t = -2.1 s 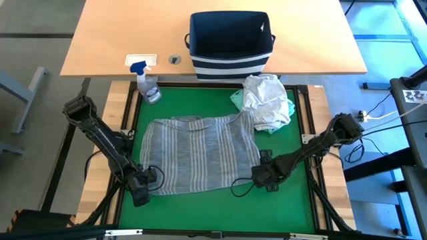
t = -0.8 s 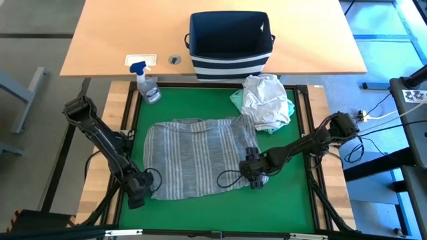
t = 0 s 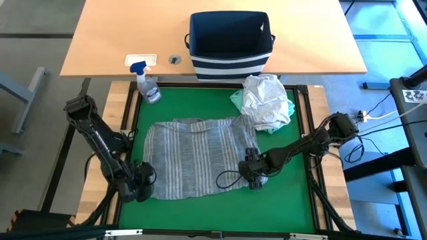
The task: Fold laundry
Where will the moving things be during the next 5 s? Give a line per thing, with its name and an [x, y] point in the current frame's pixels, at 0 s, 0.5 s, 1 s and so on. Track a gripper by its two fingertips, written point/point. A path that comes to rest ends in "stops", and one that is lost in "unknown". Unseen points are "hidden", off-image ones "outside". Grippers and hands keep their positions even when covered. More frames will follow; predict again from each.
gray striped shirt: [202, 157] [202, 157] [202, 157] [202, 157] [203, 157] [201, 160] [198, 163] [198, 163] [201, 165] [205, 170] [204, 173]
robot's left gripper: [151, 179]/[152, 183] [158, 187]/[158, 190] [159, 182]/[159, 188] [152, 185]/[150, 193] [161, 189]/[160, 195] [145, 207]/[145, 208] [138, 206]/[137, 208] [144, 204]/[143, 208] [162, 185]/[163, 190] [157, 183]/[158, 186] [173, 157]/[173, 159]
robot's right gripper: [245, 175]/[245, 166] [245, 176]/[244, 166] [246, 177]/[245, 167] [245, 174]/[244, 165] [244, 174]/[244, 164] [245, 173]/[245, 164] [246, 172]/[246, 163] [236, 168]/[235, 158] [235, 160]/[236, 150] [244, 183]/[244, 173] [232, 150]/[234, 141]

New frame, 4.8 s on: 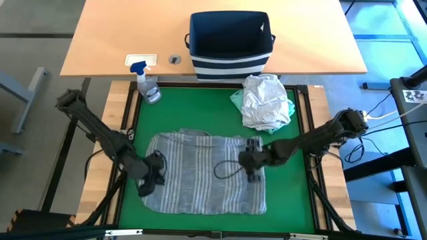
robot's left gripper: [164, 183]/[164, 186] [174, 148]/[174, 151] [172, 149]/[172, 150] [172, 125]/[173, 126] [173, 127]/[174, 128] [179, 132]/[180, 135] [177, 152]/[174, 162] [165, 162]/[164, 173] stops
robot's right gripper: [243, 169]/[243, 158] [230, 154]/[232, 145] [233, 151]/[234, 142] [234, 131]/[237, 122] [234, 146]/[235, 137] [231, 143]/[232, 134] [232, 165]/[234, 155] [243, 176]/[244, 166] stops

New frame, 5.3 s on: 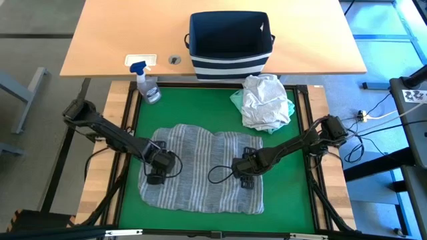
gray striped shirt: [202, 170] [202, 170] [202, 170] [202, 170] [202, 170] [202, 170] [202, 170] [203, 169] [207, 168] [210, 153] [212, 154]
robot's left gripper: [164, 161]/[163, 171] [167, 159]/[166, 169] [167, 158]/[165, 172] [163, 157]/[162, 172] [162, 156]/[161, 169] [162, 156]/[161, 169] [163, 159]/[162, 166] [162, 164]/[162, 165] [165, 162]/[165, 162] [160, 148]/[160, 148] [161, 146]/[161, 146]
robot's right gripper: [243, 176]/[244, 165] [243, 176]/[244, 165] [243, 176]/[244, 165] [243, 176]/[244, 165] [242, 176]/[243, 166] [243, 177]/[244, 166] [244, 173]/[245, 168] [246, 171]/[246, 171] [251, 164]/[251, 164] [260, 149]/[260, 148] [262, 143]/[262, 143]

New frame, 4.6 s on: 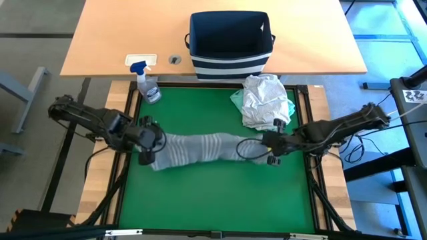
gray striped shirt: [210, 150] [212, 155] [217, 201] [218, 194] [220, 188] [221, 181] stops
robot's left gripper: [159, 145]/[159, 145] [162, 153]/[162, 153] [162, 185]/[162, 185] [164, 164]/[164, 167] [171, 166]/[171, 172] [186, 181]/[187, 187] [170, 181]/[170, 188] [177, 182]/[176, 189] [198, 180]/[198, 187] [206, 175]/[207, 181] [208, 170]/[209, 177]
robot's right gripper: [262, 144]/[262, 144] [261, 146]/[261, 146] [268, 183]/[268, 183] [265, 166]/[266, 163] [273, 164]/[275, 155] [251, 187]/[251, 177] [255, 193]/[255, 184] [254, 201]/[255, 192] [278, 199]/[286, 190] [272, 194]/[280, 189] [267, 187]/[272, 183]

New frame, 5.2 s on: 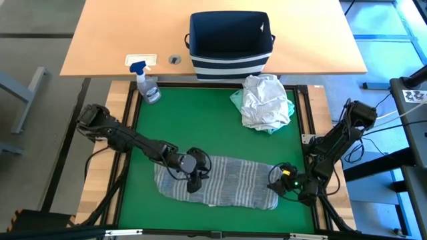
gray striped shirt: [218, 181] [217, 181] [216, 181] [211, 180] [209, 179] [202, 178] [195, 176] [189, 174] stops
robot's left gripper: [208, 171]/[209, 177] [225, 179]/[226, 186] [228, 181]/[228, 187] [227, 179]/[226, 186] [194, 174]/[194, 181] [199, 173]/[199, 180] [168, 168]/[168, 175] [168, 167]/[168, 173] [163, 172]/[162, 178] [152, 155]/[152, 162] [162, 159]/[163, 166]
robot's right gripper: [267, 186]/[270, 184] [268, 189]/[268, 189] [256, 192]/[256, 192] [245, 182]/[245, 182] [243, 181]/[243, 181] [213, 171]/[213, 171] [195, 164]/[195, 164] [171, 160]/[171, 160] [168, 157]/[170, 157] [166, 162]/[170, 160] [180, 176]/[185, 170]

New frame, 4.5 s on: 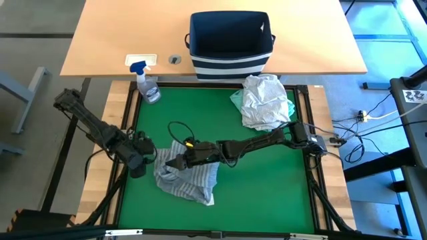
robot's left gripper: [152, 155]/[152, 162] [162, 159]/[163, 166] [167, 160]/[173, 164] [166, 164]/[172, 168] [172, 173]/[172, 173] [157, 177]/[157, 177] [146, 173]/[149, 176] [169, 170]/[169, 177] [174, 176]/[174, 183] [171, 176]/[170, 183] [172, 160]/[173, 166]
robot's right gripper: [166, 162]/[170, 160] [180, 176]/[185, 170] [220, 177]/[225, 167] [219, 184]/[224, 174] [216, 185]/[220, 175] [217, 184]/[222, 175] [216, 184]/[220, 175] [194, 175]/[198, 165] [183, 178]/[186, 168] [185, 178]/[187, 168] [183, 190]/[186, 180]

